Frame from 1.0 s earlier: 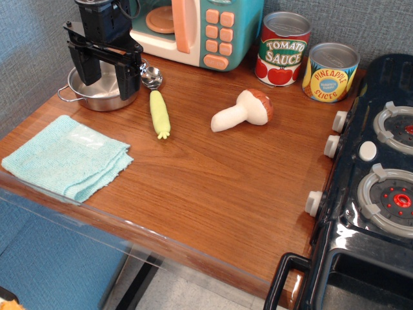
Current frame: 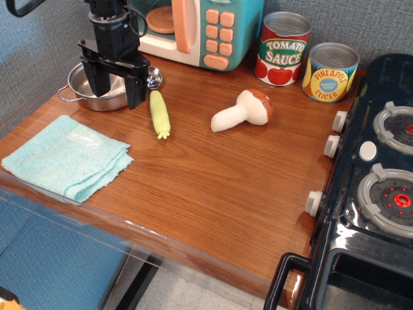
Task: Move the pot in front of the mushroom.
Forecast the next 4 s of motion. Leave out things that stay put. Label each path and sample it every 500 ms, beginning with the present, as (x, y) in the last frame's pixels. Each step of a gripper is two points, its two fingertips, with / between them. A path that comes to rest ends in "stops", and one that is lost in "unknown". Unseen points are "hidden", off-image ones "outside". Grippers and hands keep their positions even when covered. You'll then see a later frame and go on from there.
silver pot: (103, 85) (103, 85) (103, 85) (107, 81) (110, 77) (163, 138) (192, 179) (200, 176) (201, 175)
black robot gripper: (101, 94)/(136, 107) (99, 95)/(130, 108) (99, 100)/(126, 113) (115, 94)/(133, 103) (132, 87)/(139, 93) (178, 158)/(186, 165) (201, 203)/(209, 212) (204, 196)/(217, 212) (185, 150)/(217, 185)

